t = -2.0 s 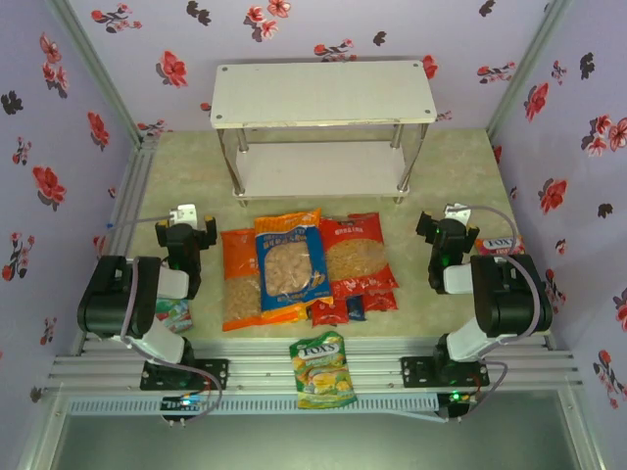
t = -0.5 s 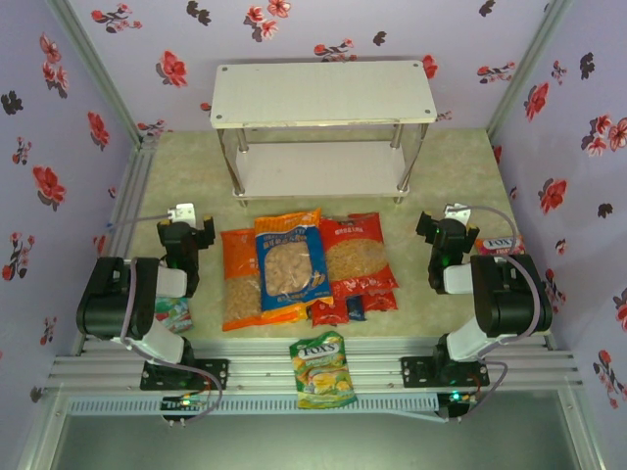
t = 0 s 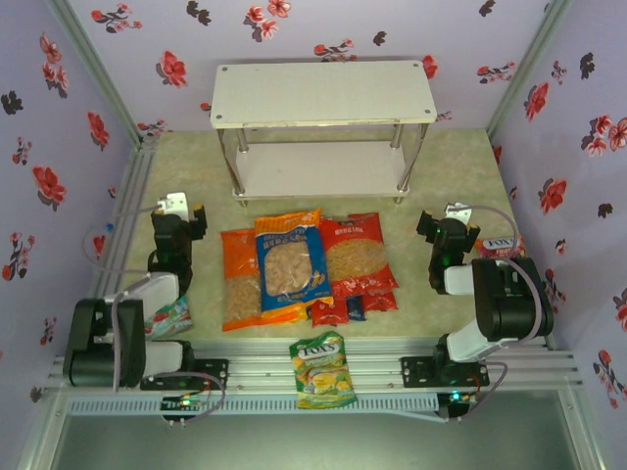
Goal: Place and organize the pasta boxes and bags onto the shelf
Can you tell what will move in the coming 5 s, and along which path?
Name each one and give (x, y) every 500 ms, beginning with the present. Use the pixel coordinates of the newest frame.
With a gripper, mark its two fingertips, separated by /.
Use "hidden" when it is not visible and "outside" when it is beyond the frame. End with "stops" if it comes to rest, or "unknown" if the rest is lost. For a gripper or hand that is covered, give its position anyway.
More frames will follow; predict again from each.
red macaroni bag: (356, 256) (356, 256) (356, 256) (356, 256) (356, 255) (359, 255) (381, 255) (410, 255) (424, 257) stops
robot's left gripper: (167, 209)/(194, 206) (202, 199)/(227, 198) (228, 225)/(253, 226) (234, 236)/(257, 237) (236, 237)/(259, 238) (237, 237)/(260, 238) (237, 237)/(260, 238) (238, 238)/(261, 239) (238, 238)/(261, 240) (242, 239)/(267, 241) (247, 255)/(273, 257)
robot's right gripper: (433, 213)/(466, 223) (438, 185)/(471, 196) (393, 224)/(423, 231) (374, 255)/(399, 266) (369, 256)/(384, 264) (377, 256)/(379, 256) (406, 250)/(408, 251) (433, 256)/(435, 257) (443, 256)/(450, 258) (430, 234)/(455, 241) (371, 266)/(401, 265)

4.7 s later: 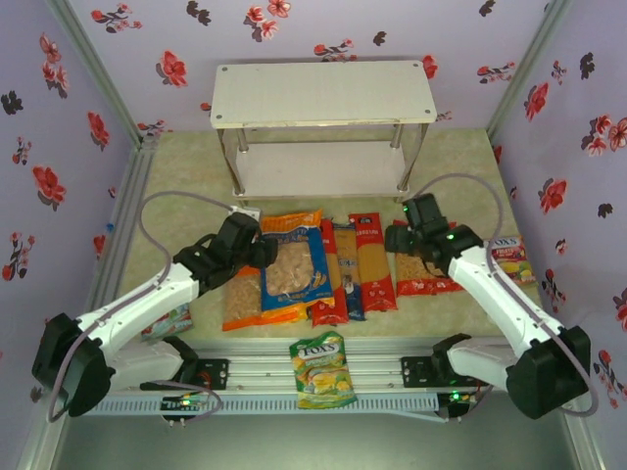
red spaghetti pack: (372, 261) (372, 261) (372, 261) (372, 261) (372, 261) (372, 262) (371, 262) (371, 261) (377, 260) (385, 246) (389, 211)
robot's left gripper: (246, 241)/(271, 244) (249, 256)/(275, 258) (250, 255)/(276, 257) (250, 255)/(276, 257) (250, 256)/(275, 257) (249, 255)/(275, 257) (249, 255)/(274, 257) (250, 254)/(274, 255) (251, 253)/(271, 254) (250, 248)/(270, 250) (251, 241)/(273, 243)
robot's right gripper: (395, 238)/(423, 240) (367, 276)/(396, 274) (364, 281)/(392, 279) (361, 282)/(392, 280) (358, 283)/(389, 281) (354, 284)/(385, 283) (359, 285)/(384, 283) (363, 282)/(378, 282) (376, 282)/(383, 281) (389, 281)/(394, 280) (390, 231)/(395, 230)

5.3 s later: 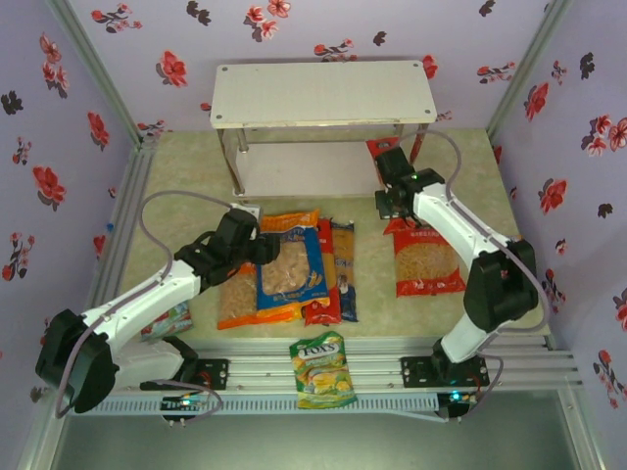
red spaghetti pack: (393, 186) (381, 165) stops
red spaghetti pack: (319, 271) (319, 271) (319, 271) (319, 271) (319, 271) (319, 271) (319, 271) (318, 270) (316, 269) (342, 263) (370, 267)
robot's left gripper: (251, 239)/(274, 241) (252, 240)/(275, 242) (250, 240)/(276, 243) (249, 242)/(275, 244) (248, 242)/(273, 245) (255, 247)/(278, 252) (257, 254)/(280, 259) stops
robot's right gripper: (391, 208)/(396, 208) (383, 187)/(387, 187) (382, 180)/(387, 180) (375, 176)/(392, 174) (369, 178)/(397, 177) (355, 224)/(373, 223) (334, 273)/(345, 274) (327, 276)/(336, 278) (326, 275)/(326, 275) (353, 265)/(353, 265) (383, 271)/(384, 271)

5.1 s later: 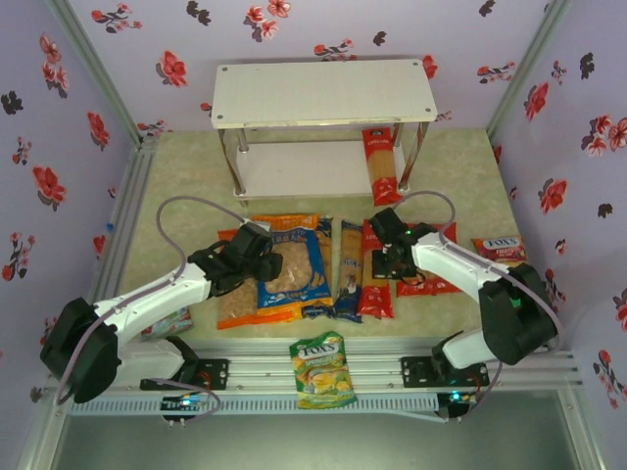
red spaghetti pack: (376, 268) (372, 267) (374, 269) (374, 269) (376, 268) (377, 268) (373, 249) (366, 218) (359, 186) (357, 169) (356, 166)
robot's left gripper: (253, 256)/(275, 260) (252, 256)/(275, 260) (249, 254)/(274, 258) (246, 254)/(271, 257) (246, 254)/(271, 257) (247, 253)/(271, 256) (248, 251)/(272, 255) (251, 246)/(275, 250) (251, 243)/(276, 247) (248, 245)/(273, 249) (246, 245)/(271, 248)
robot's right gripper: (386, 273)/(386, 273) (375, 270)/(404, 271) (361, 275)/(392, 281) (359, 282)/(390, 288) (366, 285)/(389, 288) (373, 281)/(378, 282) (374, 274)/(380, 274) (359, 228)/(365, 228) (356, 192)/(361, 192) (358, 183)/(363, 183) (353, 175)/(367, 175)

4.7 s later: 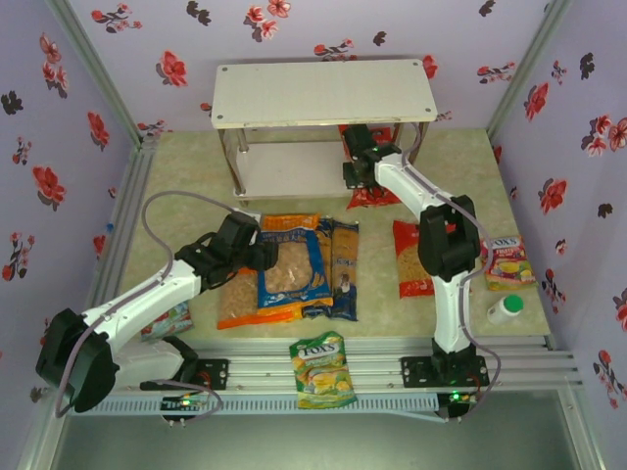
blue and orange pasta bag: (290, 263) (290, 263) (290, 263) (290, 263) (290, 263) (290, 263) (293, 261) (278, 260) (252, 259) (238, 257) (241, 256)
orange pasta bag: (257, 277) (257, 277) (257, 277) (257, 277) (257, 277) (257, 277) (257, 277) (249, 278) (236, 279) (228, 279) (226, 279)
robot's left gripper: (247, 246)/(272, 249) (245, 245)/(271, 248) (244, 243)/(270, 247) (243, 244)/(269, 247) (241, 248)/(268, 251) (252, 263)/(274, 264) (270, 257)/(270, 257) (248, 252)/(248, 252) (216, 253)/(216, 253) (208, 253)/(208, 253) (197, 242)/(219, 238)
robot's right gripper: (357, 180)/(363, 180) (350, 172)/(369, 173) (348, 172)/(370, 175) (344, 177)/(364, 181) (349, 181)/(373, 184) (351, 190)/(377, 189) (361, 198)/(389, 197) (363, 200)/(391, 200) (363, 201)/(391, 200) (360, 204)/(388, 203) (359, 204)/(386, 203)

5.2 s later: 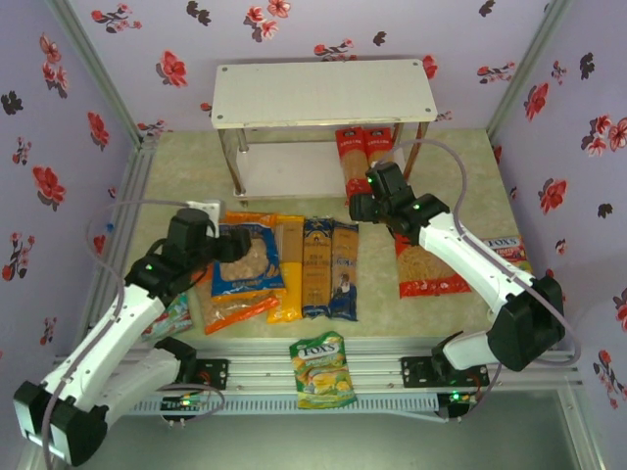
blue and orange pasta bag: (245, 257) (241, 257) (236, 257) (232, 257) (236, 256) stops
yellow spaghetti pack: (287, 268) (287, 268) (287, 268) (287, 268) (287, 268) (287, 268) (287, 268) (286, 267) (285, 266) (279, 258) (294, 189)
robot's left gripper: (222, 234)/(246, 234) (285, 256)/(305, 258) (277, 258)/(302, 260) (263, 259)/(288, 259) (274, 268)/(302, 271) (274, 270)/(304, 273) (270, 273)/(301, 275) (279, 273)/(298, 275) (287, 269)/(288, 269) (278, 264)/(281, 264) (294, 195)/(297, 195)
robot's right gripper: (358, 204)/(386, 204) (359, 214)/(386, 213) (362, 216)/(390, 216) (364, 217)/(392, 217) (363, 216)/(390, 216) (364, 215)/(391, 215) (366, 214)/(393, 215) (368, 214)/(395, 215) (368, 214)/(395, 215) (368, 213)/(396, 214) (368, 208)/(396, 208)

